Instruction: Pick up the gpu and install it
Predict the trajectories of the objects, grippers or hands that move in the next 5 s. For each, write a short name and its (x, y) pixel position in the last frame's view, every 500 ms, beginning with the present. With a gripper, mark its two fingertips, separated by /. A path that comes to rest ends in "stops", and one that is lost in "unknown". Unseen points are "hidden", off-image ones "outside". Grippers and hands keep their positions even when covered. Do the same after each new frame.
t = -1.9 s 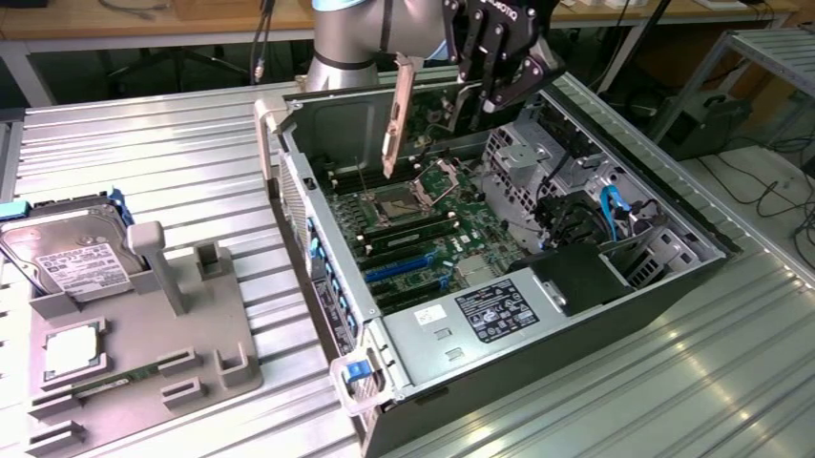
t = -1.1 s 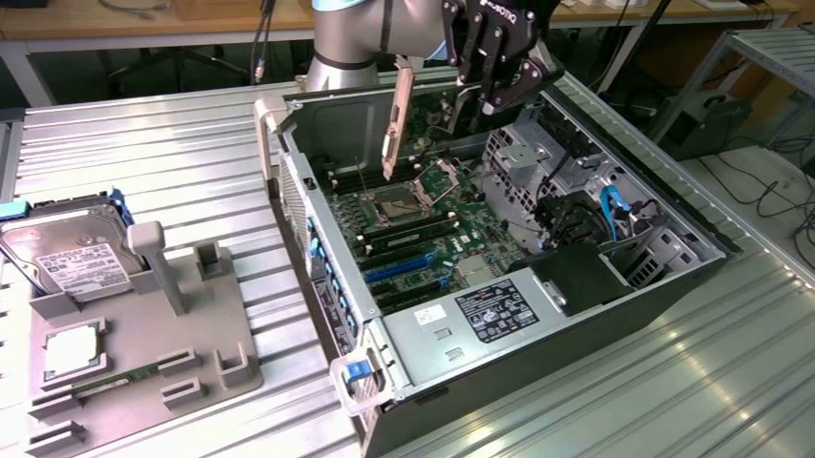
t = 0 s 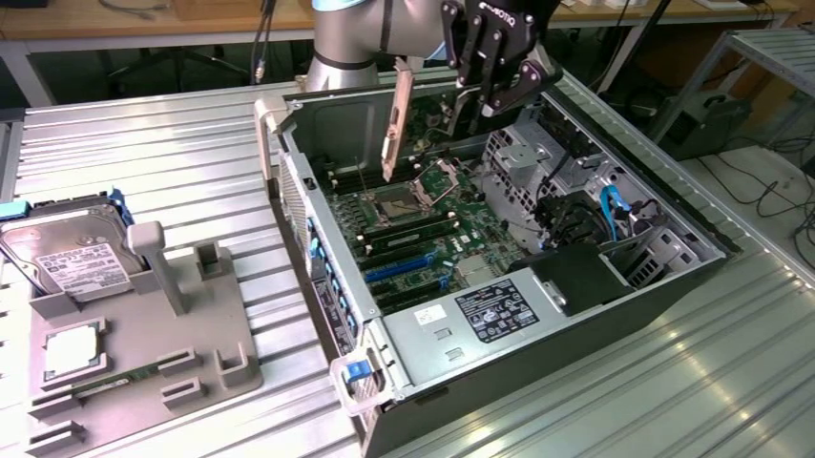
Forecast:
green graphics card: (456, 114) (456, 116) (455, 118) (455, 120) (454, 121) (454, 123) (453, 125) (453, 127) (453, 129) stops
gripper: (466, 118)/(477, 129) (466, 119)/(477, 130) (466, 120)/(477, 131) (465, 122)/(476, 132) (465, 123)/(476, 133) (465, 124)/(475, 134) (464, 125)/(475, 136) (464, 126)/(475, 137) (463, 128)/(474, 139) stops

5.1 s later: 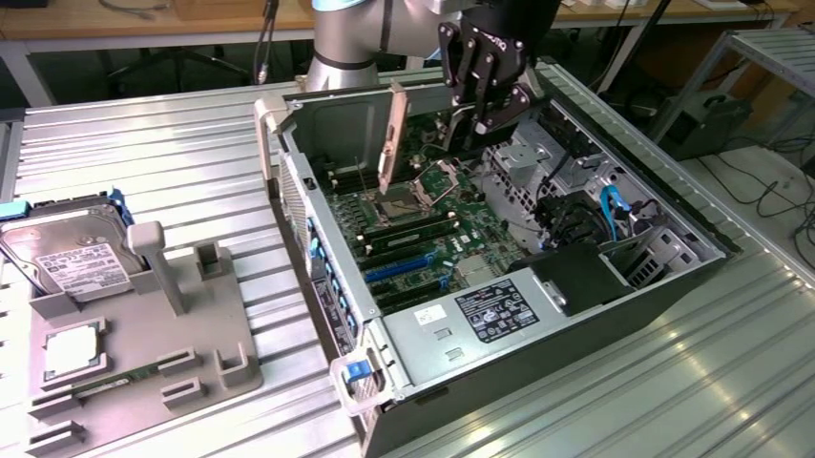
green graphics card: (451, 134) (450, 136) (449, 139) (449, 142) (448, 144) (447, 146) (447, 148) stops
gripper: (462, 134)/(472, 145) (461, 137)/(471, 148) (461, 139)/(470, 150) (460, 142)/(470, 153) (459, 144)/(469, 155) (458, 146)/(468, 157) (458, 147)/(468, 158) stops

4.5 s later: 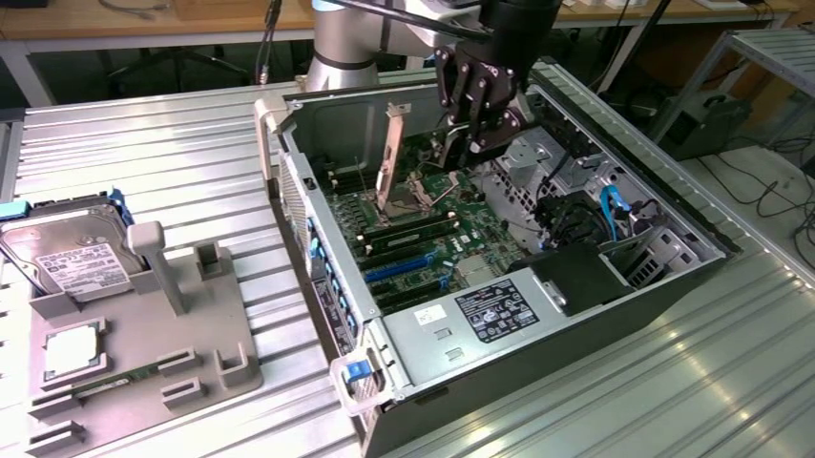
green graphics card: (446, 153) (445, 154) (445, 155) (444, 157) (444, 159) (444, 161) (443, 164) (443, 166) (442, 169) (441, 172) (439, 175)
gripper: (457, 152)/(467, 162) (457, 153)/(467, 164) (457, 155)/(466, 166) (456, 156)/(466, 167) (456, 157)/(465, 168) (456, 159)/(465, 170) (455, 162)/(464, 173) (454, 164)/(464, 175) (454, 167)/(463, 178) (452, 170)/(461, 181) (449, 174)/(458, 185)

